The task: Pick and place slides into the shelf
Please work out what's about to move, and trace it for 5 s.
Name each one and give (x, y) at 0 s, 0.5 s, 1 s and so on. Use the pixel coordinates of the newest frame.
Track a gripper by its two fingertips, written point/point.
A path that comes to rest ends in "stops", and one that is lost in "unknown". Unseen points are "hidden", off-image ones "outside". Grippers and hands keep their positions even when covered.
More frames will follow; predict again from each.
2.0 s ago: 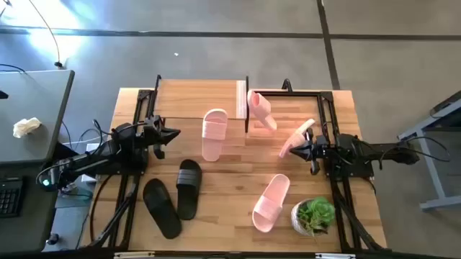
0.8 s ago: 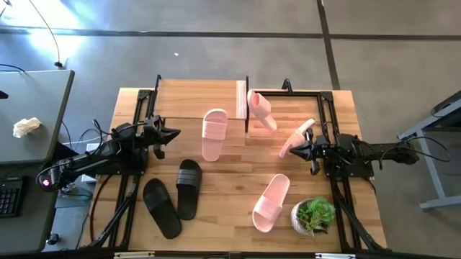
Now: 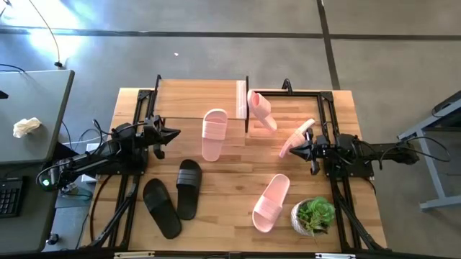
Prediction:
robot's left gripper: (181, 132)/(181, 132) (181, 132)/(181, 132) (181, 132)/(181, 132) (180, 132)/(180, 133) (175, 124)/(175, 124) stops
robot's right gripper: (289, 151)/(289, 151) (289, 151)/(289, 151) (289, 151)/(289, 151) (293, 143)/(293, 143) (296, 124)/(296, 124) (280, 111)/(280, 113) (270, 109)/(273, 112) (267, 108)/(270, 112) (265, 105)/(267, 109) stops

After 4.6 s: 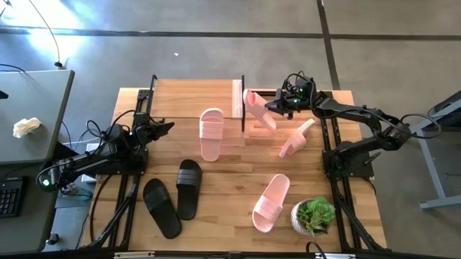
pink slide sandal: (259, 109) (262, 111) (265, 112) (266, 117) (256, 137) (246, 157) (238, 173) stops
robot's left gripper: (175, 124)/(175, 124) (175, 124)/(175, 124) (175, 124)/(174, 124) (167, 122)/(167, 122) (167, 122)/(167, 122) (167, 127)/(167, 127) (160, 136)/(160, 136) (178, 137)/(178, 137) (197, 135)/(197, 135) (202, 122)/(203, 127) (206, 121)/(208, 129)
robot's right gripper: (264, 106)/(266, 108) (265, 105)/(265, 105) (275, 99)/(275, 99) (272, 119)/(272, 119) (258, 153)/(258, 153) (243, 168)/(243, 168) (240, 172)/(240, 172) (241, 171)/(241, 171) stops

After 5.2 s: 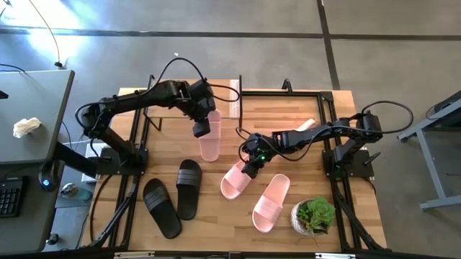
pink slide sandal: (209, 134) (209, 134) (207, 134) (207, 131) (215, 123) (222, 111) (226, 103) (231, 101) (232, 101) (241, 98) (235, 82)
robot's left gripper: (207, 118)/(208, 126) (209, 122)/(211, 129) (209, 128)/(210, 133) (208, 132)/(208, 132) (214, 117)/(214, 117) (214, 102)/(214, 102) (220, 91)/(220, 91) (223, 89)/(223, 89) (223, 89)/(223, 89) (216, 73)/(217, 74) (197, 78)/(199, 84)
robot's right gripper: (242, 172)/(243, 171) (242, 172)/(243, 171) (242, 172)/(243, 170) (242, 172)/(243, 170) (242, 165)/(242, 164) (253, 138)/(253, 134) (258, 135)/(257, 127) (249, 129)/(248, 123) (250, 124)/(250, 123) (257, 121)/(257, 120) (244, 106)/(244, 105)

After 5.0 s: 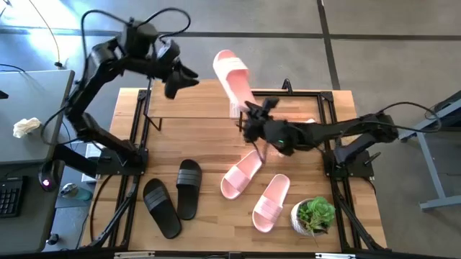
pink slide sandal: (235, 82) (220, 91) (208, 99) (204, 102) (203, 102) stops
robot's left gripper: (197, 78)/(199, 84) (195, 99)/(197, 106) (195, 106)/(197, 112) (195, 107)/(197, 113) (194, 107)/(197, 113) (195, 107)/(197, 113) (198, 121)/(199, 127) (202, 129)/(204, 135) (208, 132)/(210, 139) (214, 137)/(215, 143) (209, 127)/(211, 134)
robot's right gripper: (244, 106)/(244, 105) (217, 106)/(217, 105) (212, 111)/(212, 109) (210, 119)/(211, 111) (210, 127)/(212, 114) (213, 129)/(215, 115) (244, 152)/(245, 140) (251, 175)/(252, 168) (246, 171)/(248, 167) (244, 172)/(247, 169) (245, 175)/(247, 171)

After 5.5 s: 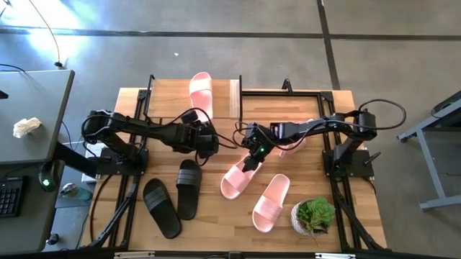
pink slide sandal: (242, 174) (242, 175) (241, 177) (240, 178) (240, 165) (251, 123) (254, 107) (254, 106) (254, 106) (254, 106) (250, 103)
robot's left gripper: (203, 125)/(205, 131) (200, 125)/(204, 131) (199, 126)/(203, 132) (200, 131)/(204, 136) (202, 135)/(205, 141) (204, 129)/(206, 134) (214, 112)/(217, 115) (225, 110)/(227, 113) (225, 108)/(228, 111) (226, 107)/(226, 107) (221, 102)/(222, 102)
robot's right gripper: (243, 172)/(246, 168) (240, 177)/(243, 174) (239, 180)/(241, 178) (239, 180)/(240, 179) (236, 171)/(236, 171) (247, 127)/(247, 127) (251, 111)/(251, 111) (251, 110)/(251, 110) (251, 111)/(251, 111) (251, 112)/(251, 112) (257, 121)/(258, 116)

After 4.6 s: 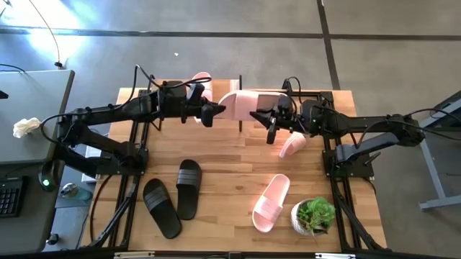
pink slide sandal: (254, 106) (248, 102) (240, 99) (236, 99) (235, 101) (233, 105) (240, 94) (247, 83) (250, 75) (235, 76) (225, 77)
robot's left gripper: (225, 106)/(226, 107) (219, 101)/(220, 101) (210, 98)/(210, 98) (207, 99)/(207, 99) (207, 100)/(207, 100) (206, 103)/(206, 102) (205, 105)/(205, 104) (205, 91)/(205, 93) (193, 88)/(193, 91) (189, 94)/(189, 98) (186, 95)/(185, 100)
robot's right gripper: (250, 113)/(250, 113) (262, 121)/(264, 114) (288, 115)/(291, 104) (281, 111)/(282, 104) (274, 113)/(274, 108) (268, 114)/(267, 109) (266, 109)/(266, 107) (284, 91)/(285, 90) (265, 96)/(266, 95) (243, 96)/(244, 95) (236, 106)/(237, 104)

